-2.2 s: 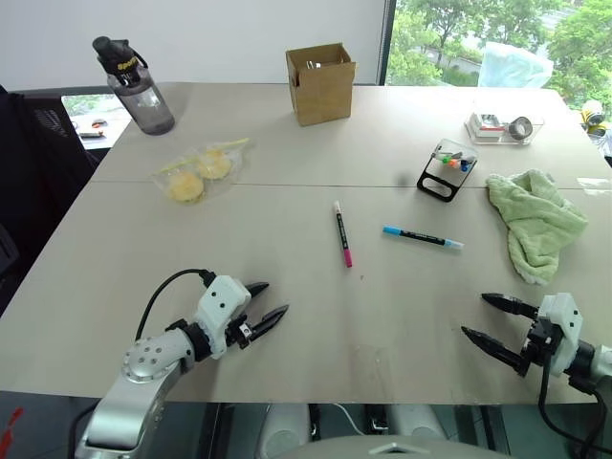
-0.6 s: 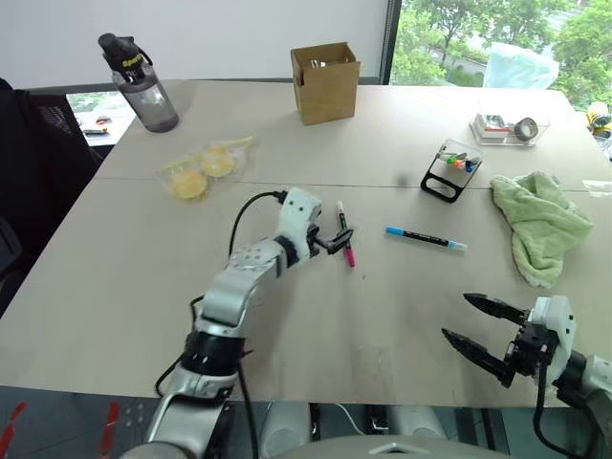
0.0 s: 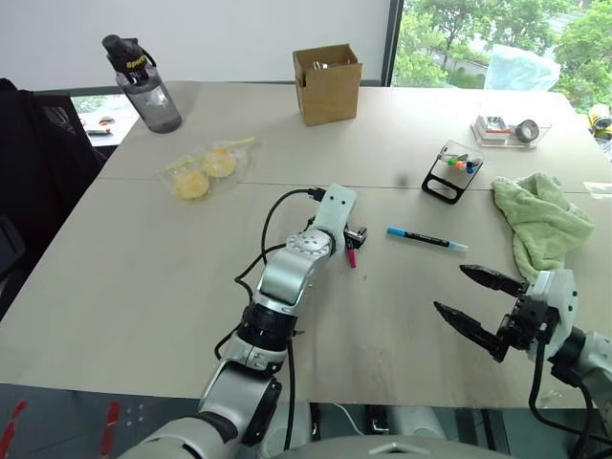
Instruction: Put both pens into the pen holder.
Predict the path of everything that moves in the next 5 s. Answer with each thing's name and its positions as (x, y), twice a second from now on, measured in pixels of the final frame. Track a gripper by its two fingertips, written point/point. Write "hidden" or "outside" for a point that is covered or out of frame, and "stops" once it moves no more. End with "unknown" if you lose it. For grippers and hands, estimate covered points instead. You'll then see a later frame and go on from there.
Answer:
black pen with pink cap: (346, 234) hidden hidden (339, 236) (366, 243) (377, 237) (404, 195) (430, 155) (437, 154) stops
black pen with blue cap: (427, 239) (421, 240) (414, 239) (413, 238) (419, 238) stops
left gripper: (331, 234)/(361, 236) (330, 237)/(346, 238) (326, 235)/(334, 237) (342, 228)/(348, 231) (375, 229)/(381, 233) (370, 227)/(391, 245) (356, 203)/(382, 225) (346, 177)/(374, 201) (352, 172)/(382, 196) (355, 174)/(384, 199) (342, 202)/(367, 229)
right gripper: (459, 266)/(433, 302) (456, 258)/(431, 294) (451, 245)/(426, 277) (432, 217)/(408, 234) (390, 198)/(373, 198) (383, 189)/(370, 190) (397, 154)/(386, 161) (412, 122)/(404, 134) (425, 117)/(411, 135) (445, 100)/(409, 142) (441, 157)/(418, 185)

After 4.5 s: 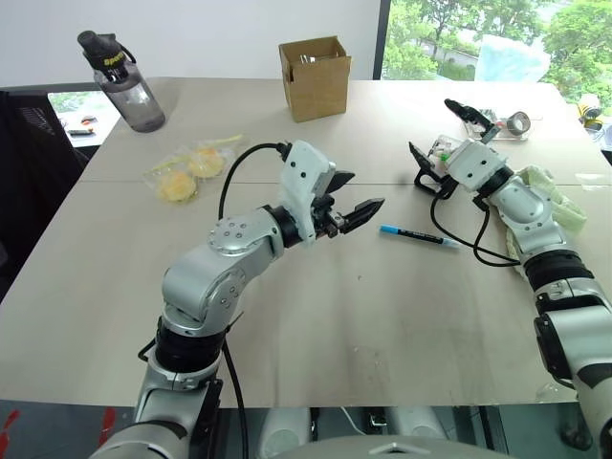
black pen with blue cap: (420, 236) (419, 237) (419, 239) (407, 229) (372, 213) (352, 211) (358, 235) (373, 245) (406, 188) (440, 131) (451, 140)
left gripper: (355, 174)/(384, 199) (342, 202)/(367, 229) (328, 229)/(349, 259) (327, 230)/(344, 254) (336, 204)/(348, 213) (345, 190)/(353, 191) (358, 209)/(364, 214) (373, 229)/(380, 237) (362, 210)/(375, 225) (351, 190)/(371, 212) (353, 176)/(374, 196)
right gripper: (445, 100)/(409, 142) (441, 157)/(418, 185) (438, 214)/(427, 229) (425, 234)/(420, 242) (394, 224)/(389, 232) (375, 220)/(370, 235) (366, 233)/(361, 254) (359, 237)/(355, 248) (397, 171)/(391, 182) (435, 106)/(427, 117) (451, 114)/(442, 123)

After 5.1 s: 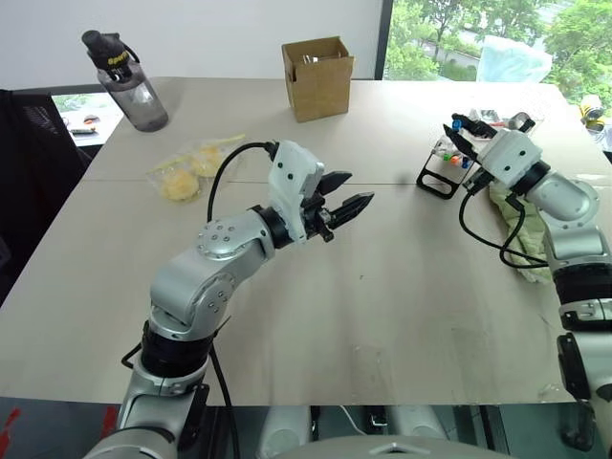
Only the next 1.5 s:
black pen with blue cap: (452, 142) (448, 156) (447, 161) (447, 163)
right gripper: (452, 115)/(444, 124) (448, 135)/(441, 143) (457, 118)/(432, 148) (463, 108)/(430, 144)

